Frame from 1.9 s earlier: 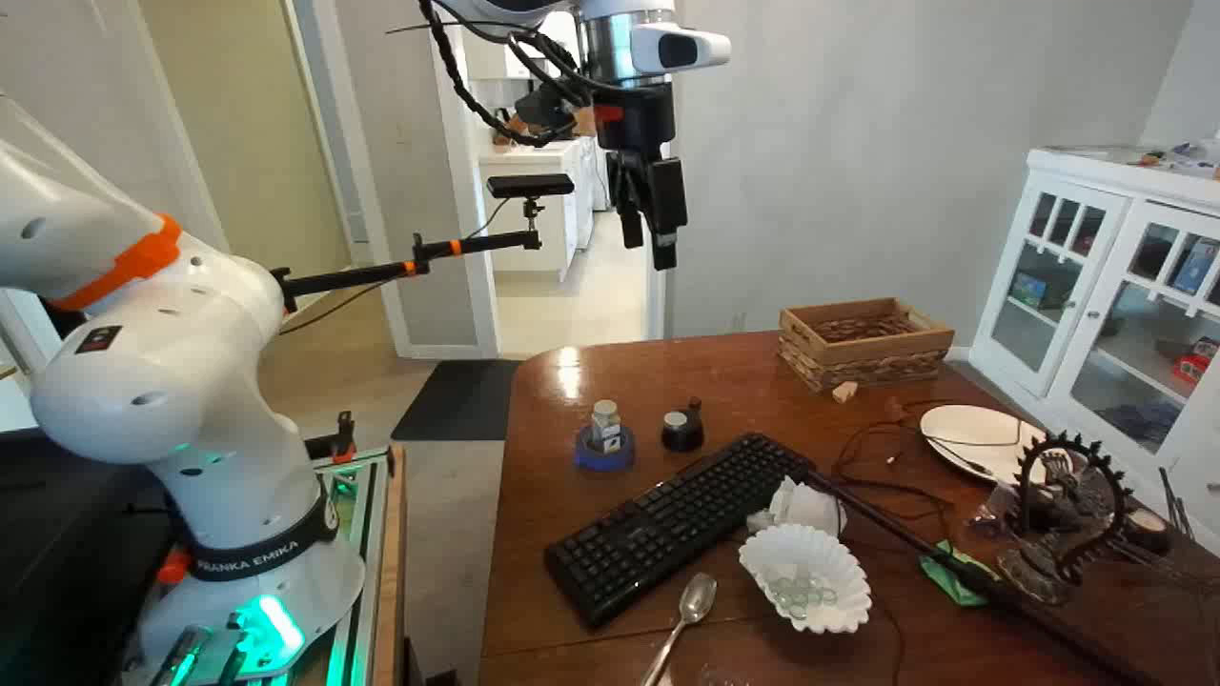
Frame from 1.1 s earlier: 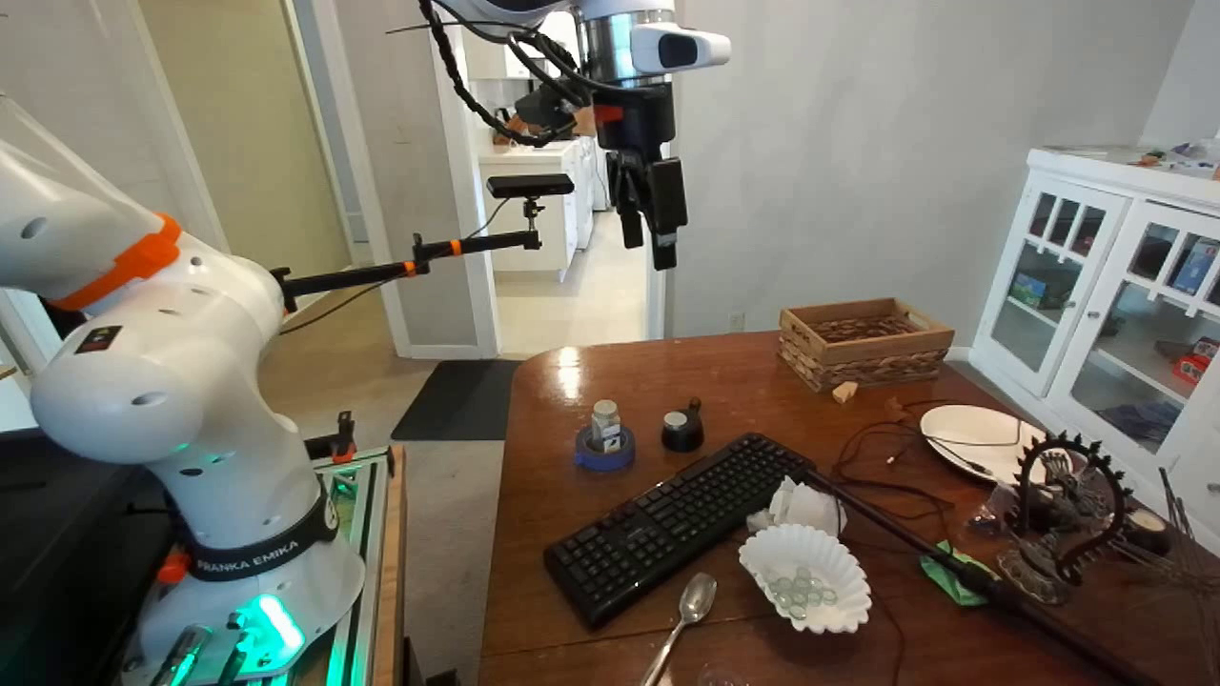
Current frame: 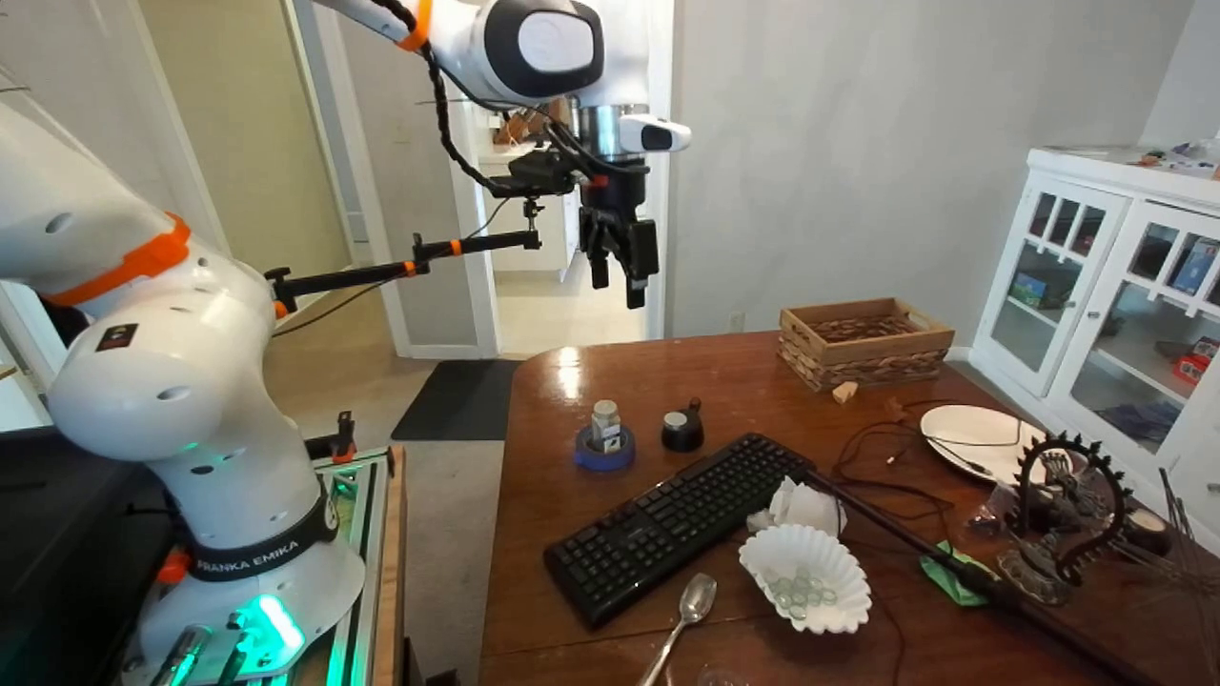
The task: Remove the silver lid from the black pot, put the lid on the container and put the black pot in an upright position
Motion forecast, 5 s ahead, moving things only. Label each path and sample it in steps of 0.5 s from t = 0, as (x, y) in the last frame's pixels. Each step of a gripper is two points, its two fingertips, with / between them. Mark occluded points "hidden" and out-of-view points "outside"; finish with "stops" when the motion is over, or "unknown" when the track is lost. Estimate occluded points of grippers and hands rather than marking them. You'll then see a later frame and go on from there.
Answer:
gripper: (637, 308)/(603, 290) (631, 362)/(597, 345) (638, 372)/(603, 355) (652, 390)/(622, 369) (666, 409)/(639, 386) (694, 414)/(669, 392) (698, 419)/(674, 396) (691, 425)/(670, 401) (687, 434)/(671, 414) (679, 430)/(669, 417) (673, 403)/(661, 391)

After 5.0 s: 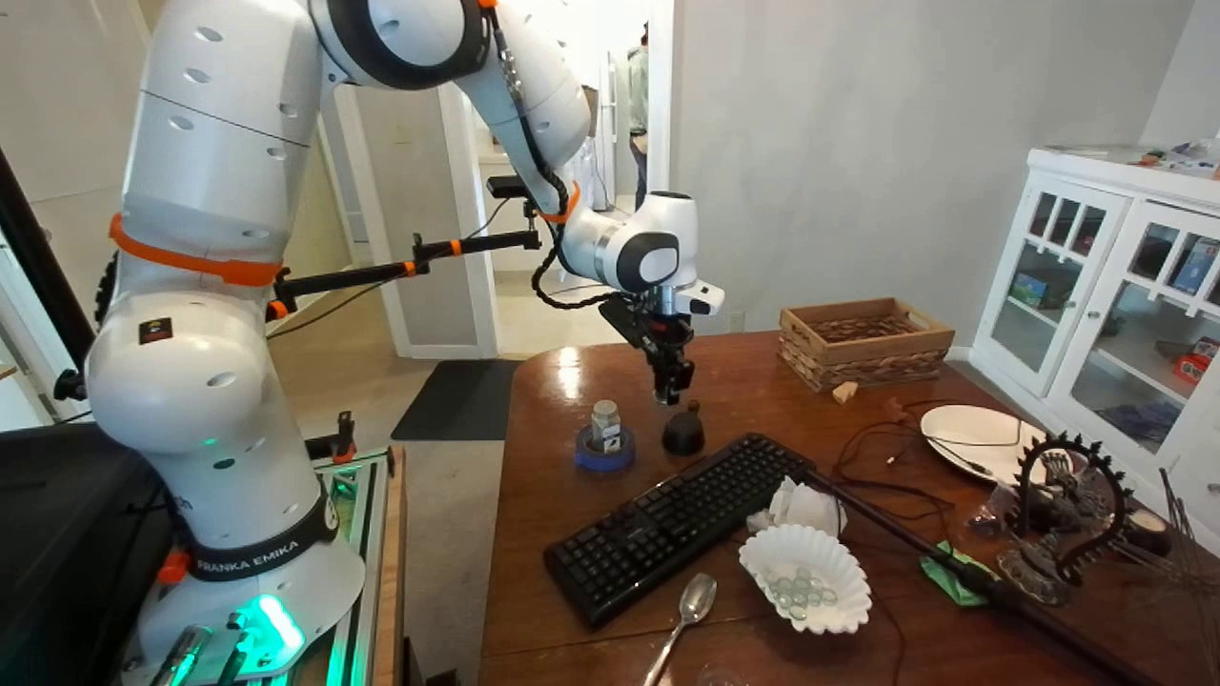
silver lid: (665, 398) (655, 390) (637, 386) (615, 389) (609, 394) stops
gripper: (673, 403)/(661, 391) (667, 391)/(652, 380) (649, 389)/(632, 380) (625, 399)/(607, 390) (606, 407)/(589, 399) (610, 403)/(593, 394) stops

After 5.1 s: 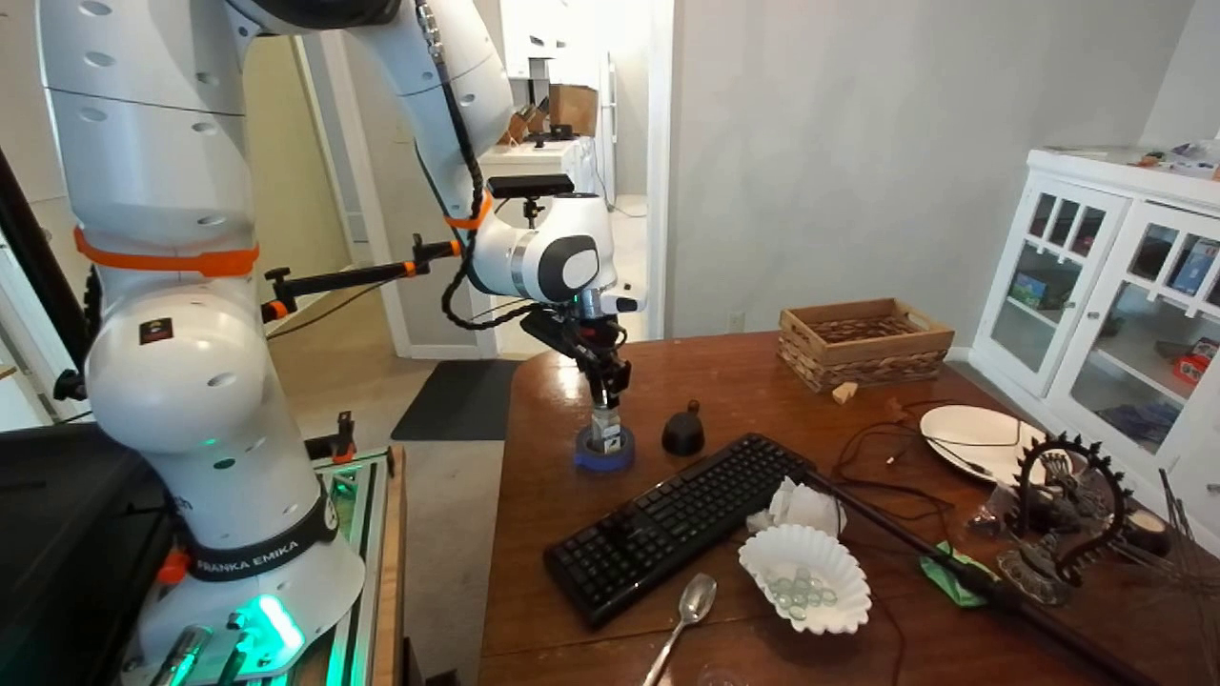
gripper: (614, 405)/(599, 395) (613, 406)/(599, 396) (615, 415)/(601, 404) (616, 418)/(590, 400) (629, 403)/(601, 383) (670, 395)/(643, 375) (673, 399)/(646, 379) (695, 394)/(663, 376) (701, 395)/(663, 382) (715, 412)/(675, 401) (708, 421)/(691, 416)

